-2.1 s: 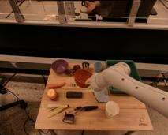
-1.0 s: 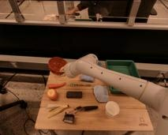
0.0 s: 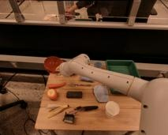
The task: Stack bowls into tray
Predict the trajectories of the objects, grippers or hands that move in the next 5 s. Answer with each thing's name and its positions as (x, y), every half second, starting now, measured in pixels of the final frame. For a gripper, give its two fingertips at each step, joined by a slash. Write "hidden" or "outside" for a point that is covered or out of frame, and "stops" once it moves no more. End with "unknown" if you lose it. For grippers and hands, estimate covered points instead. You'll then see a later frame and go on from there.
red bowl: (53, 65) (53, 64) (54, 63) (55, 63) (56, 63) (56, 62) (56, 61) (57, 61) (57, 62) (57, 62) (56, 62)
robot's right gripper: (56, 73)/(56, 72) (56, 71)/(56, 70) (56, 71)/(55, 70) (57, 70)/(57, 69) (57, 70)/(57, 69) (57, 69)/(57, 68) (58, 67)/(57, 67) (58, 67)/(57, 66) (58, 68)/(58, 67) (58, 69)/(57, 68) (56, 68)/(56, 67)

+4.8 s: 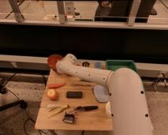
red bowl: (56, 62) (56, 61) (57, 61) (56, 60) (58, 63) (59, 65) stops
robot's right gripper: (56, 68)/(56, 67) (57, 67)/(56, 66) (58, 67)/(57, 66) (58, 69)/(55, 63) (58, 73)/(53, 58) (56, 73)/(51, 58) (57, 72)/(53, 57) (58, 74)/(54, 59) (57, 75)/(53, 60) (56, 76)/(53, 62) (57, 77)/(54, 65)

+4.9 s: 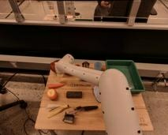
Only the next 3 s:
red bowl: (59, 66) (59, 66) (59, 64) (59, 62) (59, 60) (59, 58) (59, 56)
purple bowl: (59, 66) (59, 66) (58, 65) (58, 63) (58, 61) (58, 59) (58, 57)
robot's right gripper: (57, 77)/(54, 64) (55, 73)/(54, 68) (54, 71)/(54, 70) (54, 70)/(53, 69) (56, 68)/(56, 67) (56, 68)/(56, 67) (57, 66)/(57, 65)

